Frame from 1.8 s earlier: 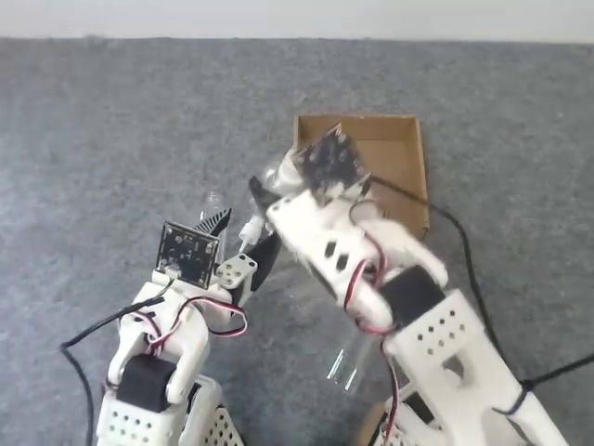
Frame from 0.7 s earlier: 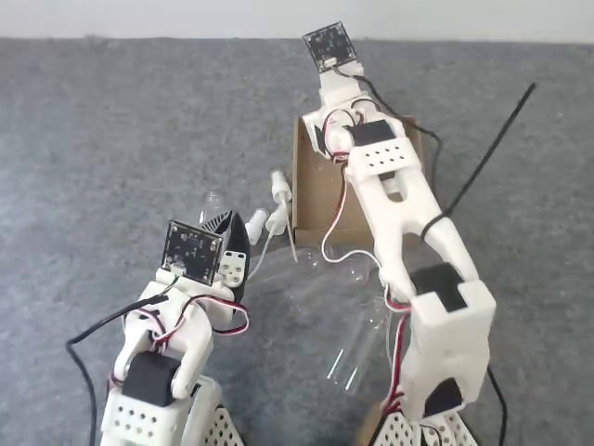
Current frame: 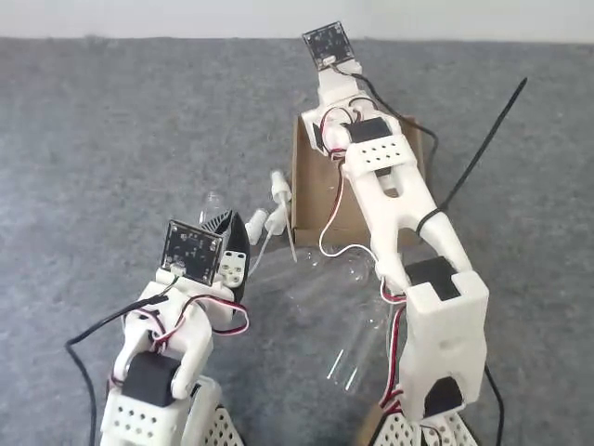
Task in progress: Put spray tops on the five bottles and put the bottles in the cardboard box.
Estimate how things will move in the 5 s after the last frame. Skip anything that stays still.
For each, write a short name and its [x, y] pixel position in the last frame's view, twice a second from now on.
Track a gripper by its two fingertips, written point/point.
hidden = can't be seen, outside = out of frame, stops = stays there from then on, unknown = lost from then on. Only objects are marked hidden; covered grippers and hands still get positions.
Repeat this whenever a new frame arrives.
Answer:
right gripper: [320, 151]/[353, 142] [320, 150]/[354, 144] [320, 156]/[355, 151] [316, 160]/[351, 154] [316, 160]/[356, 153] [314, 109]/[367, 107] [330, 97]/[388, 97] [354, 185]/[407, 173] [314, 208]/[367, 189] [310, 185]/[370, 164] [310, 180]/[370, 162]

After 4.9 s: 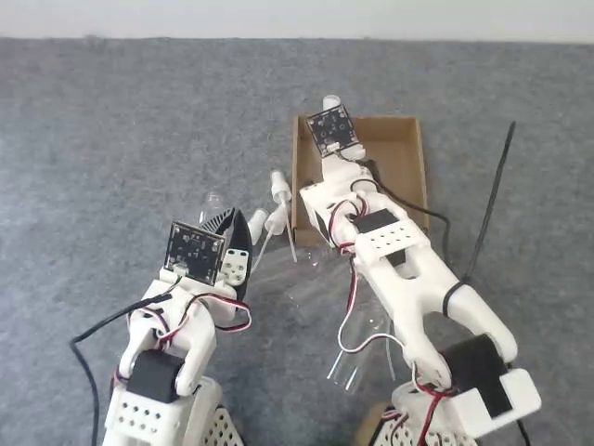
clear bottle with spray top: [330, 149] [330, 149] [330, 149] [330, 148] [328, 144] [326, 137] [324, 129] [330, 134] stops
right gripper: [310, 182]/[370, 163] [309, 172]/[367, 159] [307, 162]/[364, 155] [307, 153]/[360, 150] [308, 147]/[350, 144] [307, 137]/[344, 134] [304, 132]/[342, 128] [304, 131]/[355, 128] [304, 129]/[360, 127] [305, 77]/[364, 79] [314, 65]/[376, 67]

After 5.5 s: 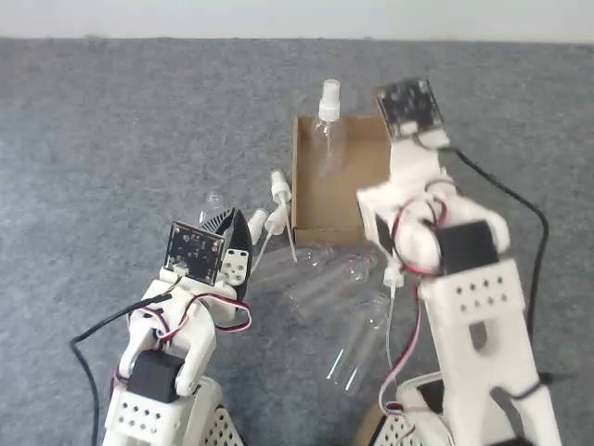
white spray top: [393, 297] [393, 297] [393, 297] [393, 297] [395, 303] [377, 250] [303, 213] [269, 216] [272, 224] stops
white spray top: [269, 235] [269, 235] [269, 235] [267, 234] [265, 234] [265, 234] [265, 234] [265, 234] [278, 239] stops
left gripper: [233, 209]/[239, 210] [233, 209]/[239, 210] [233, 209]/[239, 210] [233, 209]/[239, 210] [233, 209]/[239, 210] [233, 210]/[239, 211] [211, 206]/[217, 207] [205, 205]/[211, 206] stops
right gripper: [373, 200]/[429, 188] [382, 279]/[432, 265] [376, 277]/[418, 266] [378, 279]/[412, 271] [388, 282]/[406, 278] [370, 230]/[389, 225] [292, 193]/[310, 186] [252, 198]/[272, 189] [248, 201]/[288, 187] [271, 180]/[319, 168] [341, 230]/[387, 223]

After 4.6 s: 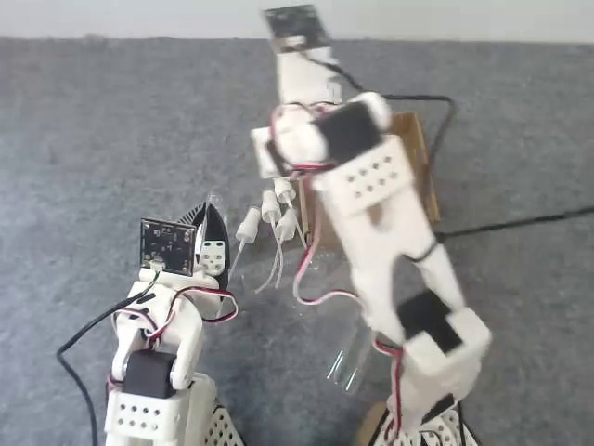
clear plastic bottle: [359, 344] [359, 344] [366, 346] [349, 345] [350, 351] [352, 357] stops
left gripper: [204, 203]/[210, 203] [204, 203]/[210, 203] [204, 202]/[210, 203] [204, 200]/[210, 202] [204, 200]/[210, 202] [204, 200]/[210, 202] [204, 200]/[210, 202] [213, 207]/[219, 208] [308, 271]/[316, 282] [348, 323]/[381, 349] [346, 333]/[375, 365]
right gripper: [277, 175]/[325, 164] [357, 243]/[403, 238] [358, 308]/[399, 295] [350, 326]/[386, 309] [397, 309]/[433, 301] [444, 292]/[481, 293] [435, 291]/[473, 287] [430, 313]/[466, 304] [451, 333]/[484, 331] [467, 332]/[499, 338] [468, 332]/[499, 339]

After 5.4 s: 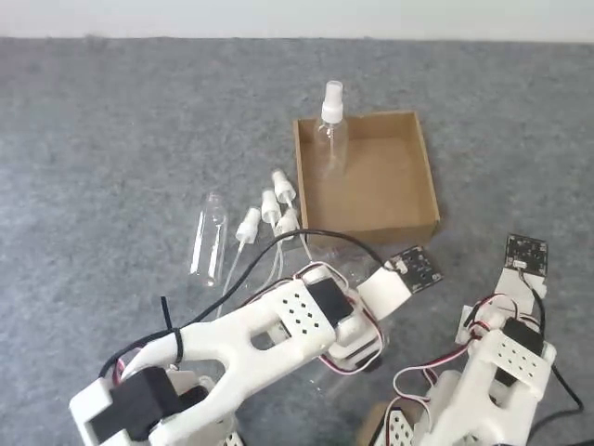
clear plastic bottle: [352, 357] [352, 354] [368, 322] [395, 270] [421, 218] [437, 219] [459, 269] [479, 290] [484, 276] stops
left gripper: [343, 336]/[370, 368] [344, 338]/[366, 365] [363, 305]/[385, 330] [395, 249]/[419, 275] [427, 193]/[452, 219] [445, 169]/[481, 199] [453, 165]/[502, 203] [397, 122]/[441, 149] [258, 192]/[307, 211] [203, 240]/[252, 251] [198, 250]/[247, 258]
right gripper: [468, 332]/[499, 339] [468, 332]/[499, 339] [468, 332]/[499, 339] [468, 332]/[499, 339] [468, 332]/[499, 339] [468, 332]/[499, 339] [468, 332]/[499, 339] [468, 332]/[499, 339] [478, 315]/[510, 324] [489, 296]/[520, 311] [480, 276]/[510, 300]

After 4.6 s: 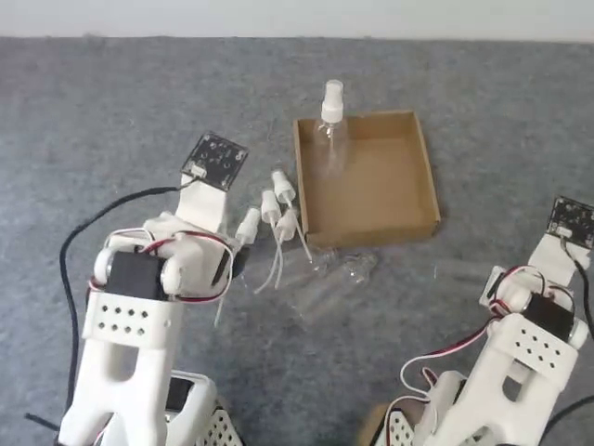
clear plastic bottle: [484, 272] [484, 272] [484, 272] [484, 272] [484, 272] [487, 273] [497, 275] hidden hidden hidden hidden
right gripper: [491, 293]/[522, 309] [477, 272]/[508, 297] [482, 263]/[507, 294] [484, 257]/[506, 292] [487, 248]/[504, 289] [486, 255]/[505, 292] [494, 264]/[523, 284] [498, 287]/[530, 270] [489, 292]/[524, 267] [480, 292]/[524, 265] [474, 295]/[524, 263]

